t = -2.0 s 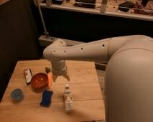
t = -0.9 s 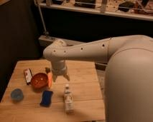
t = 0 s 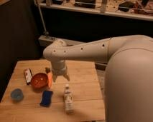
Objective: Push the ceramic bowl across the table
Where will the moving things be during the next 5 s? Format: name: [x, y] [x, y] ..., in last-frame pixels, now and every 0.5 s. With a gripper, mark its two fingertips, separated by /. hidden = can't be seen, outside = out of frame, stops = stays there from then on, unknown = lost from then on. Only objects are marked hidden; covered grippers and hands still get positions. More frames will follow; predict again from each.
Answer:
red-brown ceramic bowl: [40, 81] [40, 81] [40, 81] [40, 81] [40, 81] [40, 80] [40, 80] [39, 77] [38, 73] stops
robot's right gripper: [54, 80]/[69, 78] [53, 80]/[68, 78] [49, 81]/[60, 78] [48, 84]/[49, 83] [43, 90]/[44, 90] [40, 93]/[41, 92] [38, 91]/[39, 91] [39, 85]/[40, 84] [38, 75]/[39, 75] [40, 76]/[41, 76] [39, 80]/[40, 79]

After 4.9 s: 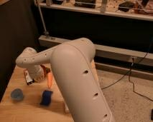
red-brown ceramic bowl: [38, 71] [38, 72] [38, 72] [38, 70] [38, 68] [38, 65] [38, 63] [38, 64] [38, 64] hidden hidden
robot's right gripper: [40, 80]/[41, 79] [38, 81]/[39, 81] [36, 84]/[37, 83] [36, 82]/[37, 82] [37, 71]/[38, 70] [36, 67]/[37, 66] [34, 66]/[35, 66] [36, 74]/[37, 73] [36, 76]/[37, 76] [36, 74]/[36, 74] [35, 62]/[36, 62]

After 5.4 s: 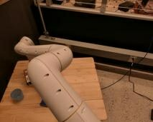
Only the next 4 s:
robot's right gripper: [37, 60]/[38, 60] [36, 60]/[37, 60] [36, 66]/[36, 65] [35, 70]/[36, 69] [35, 70]/[36, 70] [35, 67]/[36, 67] [33, 55]/[34, 54] [33, 48]/[34, 48] [38, 63]/[39, 63]

